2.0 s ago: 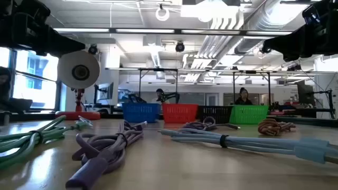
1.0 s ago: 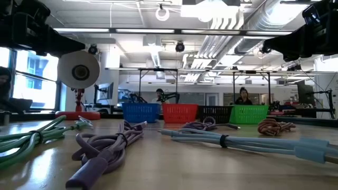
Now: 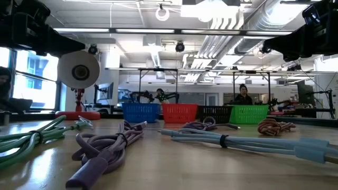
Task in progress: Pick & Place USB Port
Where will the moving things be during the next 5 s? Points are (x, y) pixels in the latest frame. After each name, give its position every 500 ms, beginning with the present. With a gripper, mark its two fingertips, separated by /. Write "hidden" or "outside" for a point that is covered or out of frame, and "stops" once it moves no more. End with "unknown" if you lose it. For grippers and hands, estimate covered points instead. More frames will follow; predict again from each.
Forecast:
reddish-orange USB cable: (276, 127) (276, 127) (276, 127) (276, 127) (276, 127) (276, 127) (278, 127) (281, 127) (284, 126) (237, 88) (171, 36)
robot's right gripper: (264, 43)/(264, 43) (265, 40)/(265, 40) (265, 28)/(265, 28) (253, 18)/(251, 21) (251, 31)/(242, 31) (274, 85)/(259, 83) (291, 112)/(272, 110) (294, 134)/(274, 130) (284, 137)/(282, 137) (236, 92)/(236, 92) (172, 38)/(172, 39)

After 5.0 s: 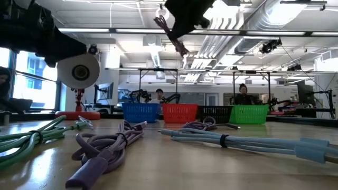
reddish-orange USB cable: (171, 36) (173, 54) (175, 72) (177, 90) (175, 100) (173, 108) stops
robot's right gripper: (172, 38)/(172, 39) (168, 75)/(168, 75) (174, 85)/(174, 85) (176, 90)/(177, 90) (172, 95)/(177, 95) (169, 52)/(174, 55) (237, 13)/(239, 21) outside outside outside outside

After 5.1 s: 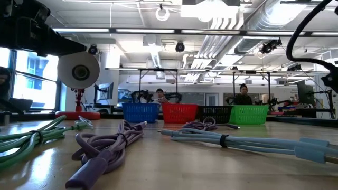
green USB cable: hidden hidden (245, 49) (240, 56) (236, 75) (237, 94) (239, 108) (245, 115) stops
robot's right gripper: outside outside (264, 68)/(264, 68) (232, 49)/(232, 49) (229, 76)/(230, 75) (230, 89)/(230, 89) (235, 105)/(235, 105) (232, 103)/(237, 101) (213, 54)/(216, 57) (187, 38)/(185, 39) (201, 83)/(192, 80)

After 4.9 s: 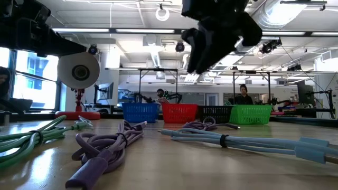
purple USB cable: (206, 126) (206, 126) (206, 126) (198, 125) (188, 95) (177, 45) (188, 47) (202, 86) (207, 96) (208, 100) (210, 105)
robot's left gripper: (86, 51)/(84, 51) (86, 51)/(84, 50) (86, 51)/(84, 50) (86, 51)/(84, 50) (86, 51)/(84, 49) (84, 49)/(82, 48) (82, 48)/(79, 45) (81, 47)/(76, 43) (80, 46)/(76, 43) (80, 46)/(76, 43) (74, 43)/(68, 39)
robot's right gripper: (196, 74)/(189, 73) (208, 108)/(197, 105) (211, 129)/(199, 125) (207, 133)/(202, 131) (193, 106)/(193, 106) (175, 38)/(175, 38) (187, 49)/(187, 49) (202, 87)/(202, 87) (207, 96)/(207, 96) (206, 97)/(207, 97) (191, 82)/(196, 83)

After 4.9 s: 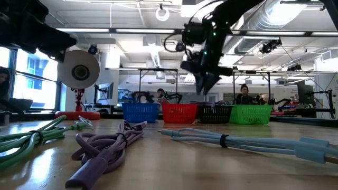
white USB cable: (84, 123) (84, 123) (84, 123) (84, 123) (84, 123) (84, 123) (84, 123) (91, 118) (115, 95) (146, 58) (143, 71)
robot's left gripper: (76, 44)/(70, 40) (74, 45)/(67, 41) (77, 49)/(70, 44) (97, 75)/(83, 79) (85, 103)/(67, 108) (93, 114)/(76, 120) (97, 122)/(78, 127) (83, 131)/(82, 132) (116, 95)/(116, 96) (151, 55)/(151, 55) (144, 70)/(144, 70)
robot's right gripper: (198, 93)/(204, 93) (181, 20)/(183, 26) (212, 2)/(209, 6) (232, 49)/(228, 50) (229, 46)/(225, 48) (227, 42)/(223, 45) (227, 41)/(223, 44) (228, 40)/(224, 44) (227, 41)/(222, 44) (221, 42)/(218, 43) (219, 39)/(217, 39)

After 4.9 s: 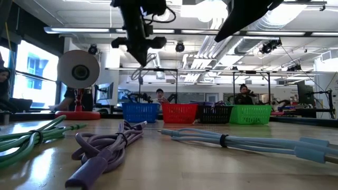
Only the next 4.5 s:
white USB cable: (144, 67) (143, 86) (143, 92) (142, 99) (140, 110) stops
robot's left gripper: (143, 67)/(143, 67) (143, 82)/(143, 82) (143, 88)/(143, 88) (142, 95)/(144, 95) (141, 94)/(147, 94) (147, 54)/(151, 53) (91, 33)/(93, 28) (6, 13)/(18, 13) outside outside
robot's right gripper: (217, 40)/(216, 41) (233, 35)/(229, 35) (243, 33)/(237, 33) (242, 31)/(236, 32) (241, 30)/(236, 32) (246, 37)/(240, 37) (241, 35)/(236, 35) (239, 31)/(233, 31) (247, 31)/(238, 32) (262, 27)/(250, 29)

